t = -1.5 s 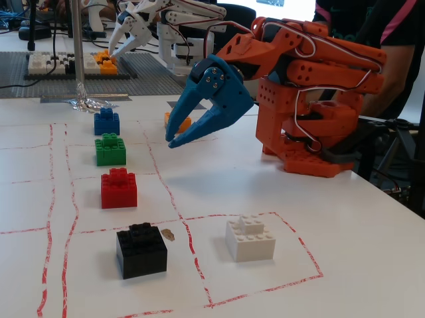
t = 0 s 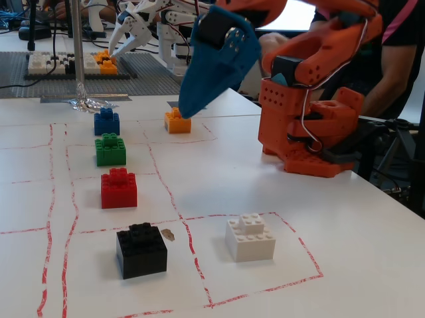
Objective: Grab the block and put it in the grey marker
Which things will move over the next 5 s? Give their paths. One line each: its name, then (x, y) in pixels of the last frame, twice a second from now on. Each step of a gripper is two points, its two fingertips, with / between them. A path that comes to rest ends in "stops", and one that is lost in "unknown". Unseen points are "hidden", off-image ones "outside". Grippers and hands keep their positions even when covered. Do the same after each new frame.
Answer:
black block: (141, 250) (141, 250) (141, 250) (141, 250) (141, 250) (140, 249) (149, 194) (172, 95) (181, 67) (178, 81) (184, 90)
blue gripper: (184, 117)/(185, 116) (158, 104)/(160, 101) (144, 152)/(143, 144) (158, 219)/(146, 195) (154, 257)/(142, 227) (145, 272)/(135, 246) (146, 216)/(150, 198) (158, 109)/(183, 98) (167, 77)/(194, 70) (166, 88)/(188, 85) (172, 95)/(192, 94)

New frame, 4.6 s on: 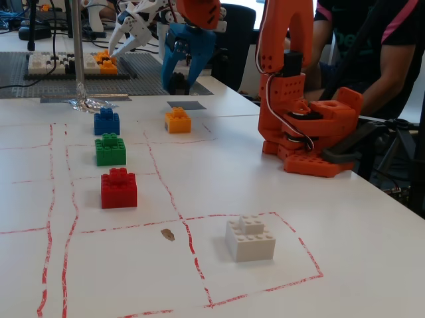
black block: (177, 84) (185, 91) (187, 97) stops
blue gripper: (166, 90)/(187, 88) (173, 96)/(193, 95) (176, 103)/(195, 101) (163, 98)/(195, 101) (175, 77)/(193, 79) (187, 55)/(190, 57) (181, 91)/(184, 95) (176, 128)/(178, 133) (169, 144)/(171, 150) (166, 138)/(167, 144) (168, 139)/(169, 146)

